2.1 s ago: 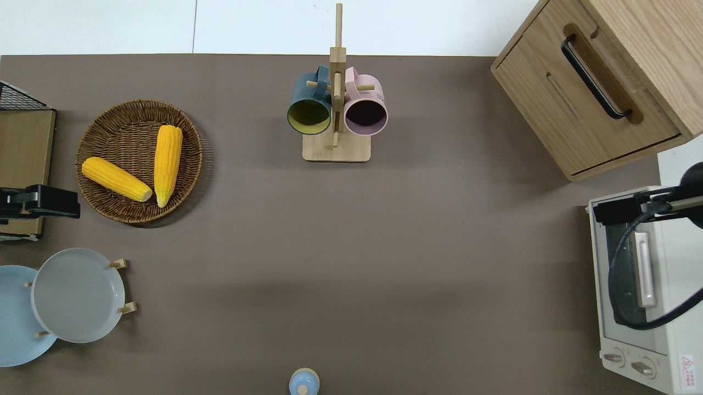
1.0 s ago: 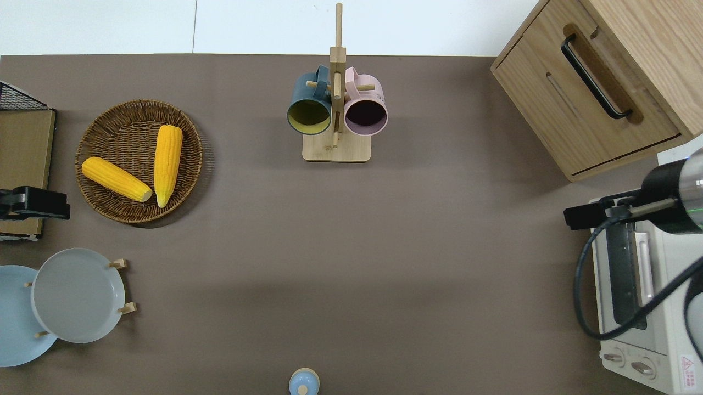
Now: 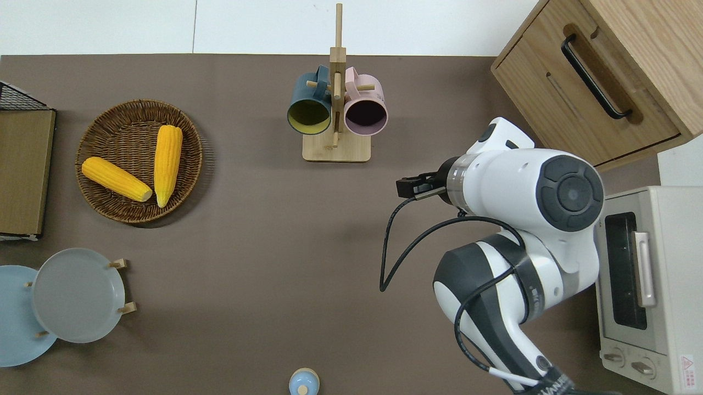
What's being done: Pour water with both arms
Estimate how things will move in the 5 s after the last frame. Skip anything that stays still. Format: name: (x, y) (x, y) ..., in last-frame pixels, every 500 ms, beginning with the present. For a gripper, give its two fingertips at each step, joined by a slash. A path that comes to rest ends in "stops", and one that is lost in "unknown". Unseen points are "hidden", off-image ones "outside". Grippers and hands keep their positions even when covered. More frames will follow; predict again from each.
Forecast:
pink mug: (366, 105) (366, 105) (366, 105) (366, 105) (366, 105) (367, 105) (371, 102) (375, 100) (391, 93) (415, 93) (439, 104)
right gripper: (448, 179)/(472, 176) (424, 169)/(446, 164) (405, 160)/(426, 152) (395, 146)/(416, 138) (381, 122)/(398, 116) (382, 112)/(391, 109) (387, 108)/(393, 106) (390, 105)/(396, 103) (406, 98)/(412, 96) (432, 98)/(437, 96) (455, 109)/(461, 107)

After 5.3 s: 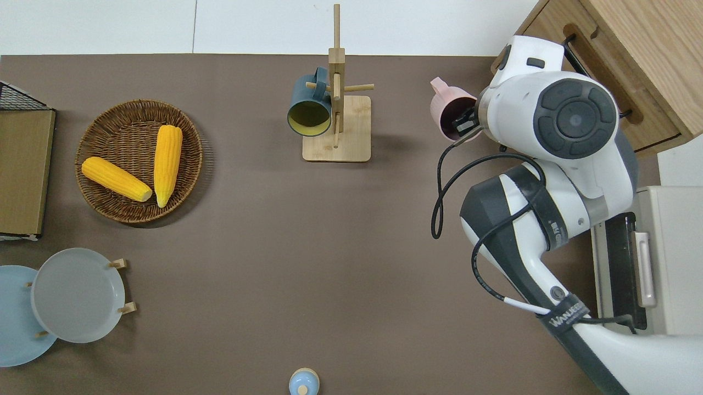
pink mug: (455, 111) (449, 182) (378, 227) (301, 248) (267, 246) (258, 247) stops
white and clear water bottle: hidden hidden (2, 194) (28, 199) (44, 203) (48, 203) (57, 206) (103, 219) (164, 241) (215, 262) (225, 278)
left gripper: outside outside outside (24, 181)/(47, 199) (40, 184)/(65, 207) (43, 184)/(70, 208) (52, 187)/(78, 212) (98, 204)/(124, 229) (157, 229)/(185, 250) (206, 253)/(237, 271) (213, 269)/(247, 285)
right gripper: (471, 116)/(477, 114) (468, 186)/(473, 185) (394, 233)/(400, 233) (315, 257)/(321, 259) (279, 256)/(284, 258) (270, 255)/(276, 258) (268, 251)/(284, 258) (298, 232)/(317, 241) (433, 206)/(456, 212) (573, 184)/(600, 189) (652, 185)/(678, 188)

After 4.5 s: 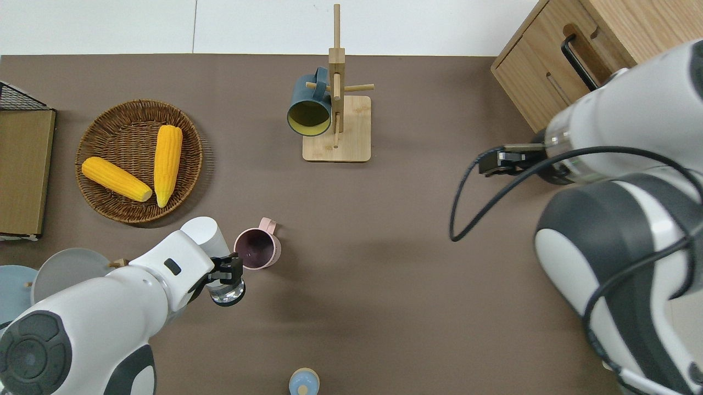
white and clear water bottle: (214, 261) (224, 276) (231, 294) (237, 294) (242, 287) (239, 291) stops
left gripper: (205, 252)/(236, 270) (213, 268)/(246, 283) (216, 287)/(252, 299) (219, 286)/(257, 293) (223, 279)/(261, 284) (221, 282)/(259, 286) stops
right gripper: (567, 184)/(593, 189) (651, 185)/(677, 188) (675, 187)/(699, 189) (667, 187)/(692, 189) (655, 188)/(681, 190) stops

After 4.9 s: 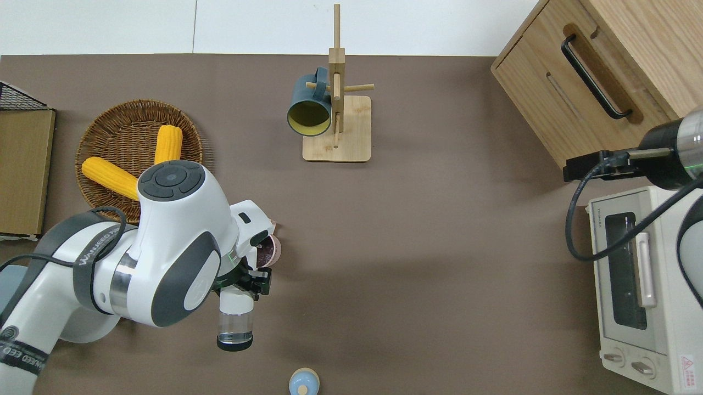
white and clear water bottle: (237, 292) (237, 291) (235, 287) (232, 282) (218, 272) (130, 228) (47, 192) (4, 174) hidden hidden hidden
left gripper: (219, 283)/(257, 287) (219, 281)/(257, 286) (218, 277)/(255, 286) (217, 273)/(253, 286) (206, 263)/(239, 279) (124, 215)/(152, 234) outside outside outside outside outside

